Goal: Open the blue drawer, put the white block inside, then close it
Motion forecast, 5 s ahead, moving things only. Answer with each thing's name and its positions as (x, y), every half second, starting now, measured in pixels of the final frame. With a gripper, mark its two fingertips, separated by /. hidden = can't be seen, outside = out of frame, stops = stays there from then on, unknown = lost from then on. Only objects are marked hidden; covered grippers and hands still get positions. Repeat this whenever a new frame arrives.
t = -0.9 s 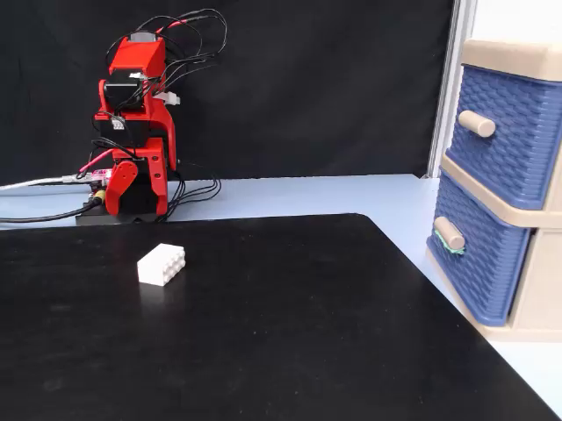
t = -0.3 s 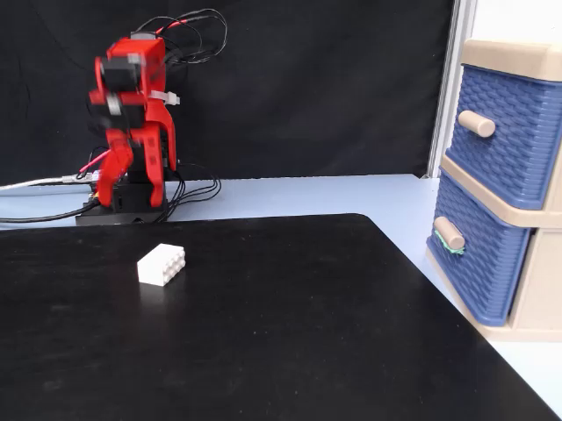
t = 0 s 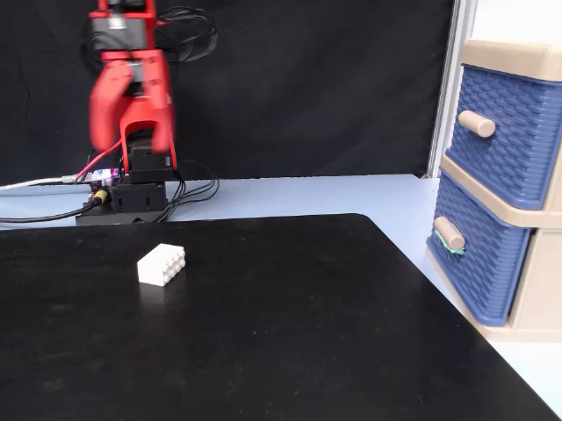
blue drawer with green-banded handle: (532, 243) (532, 243) (532, 243) (532, 243) (537, 243) (479, 242) (457, 241) (448, 240) (438, 240) stops
red robot gripper: (102, 149)/(161, 151) (297, 213)/(324, 170) (390, 255)/(408, 203) (432, 257)/(443, 206) (447, 249)/(457, 215) (383, 244)/(394, 218) (308, 241)/(332, 223) (236, 238)/(274, 228) (164, 235)/(215, 234) (137, 259)/(190, 265) (141, 266)/(181, 269)

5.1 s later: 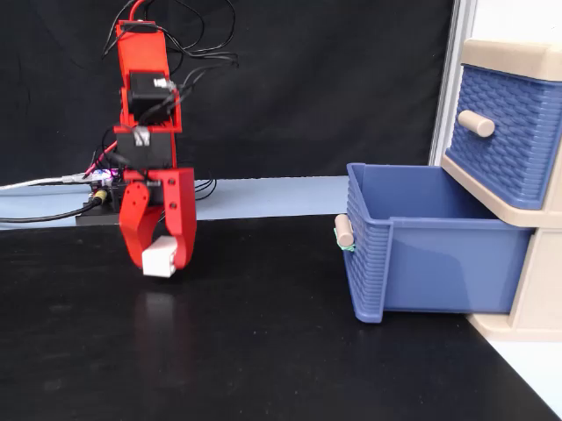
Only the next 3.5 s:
white block: (161, 257) (289, 131) hidden hidden hidden hidden hidden hidden
blue drawer with green-banded handle: (436, 239) (436, 239) (438, 239) (439, 239) (440, 239) (510, 242) (538, 243) (538, 243)
red robot gripper: (142, 267)/(179, 268) (263, 147)/(321, 122) (272, 170)/(329, 152) (281, 192)/(337, 182) (290, 214)/(345, 212) (376, 240)/(428, 221) (335, 195)/(394, 180) (164, 202)/(221, 197)

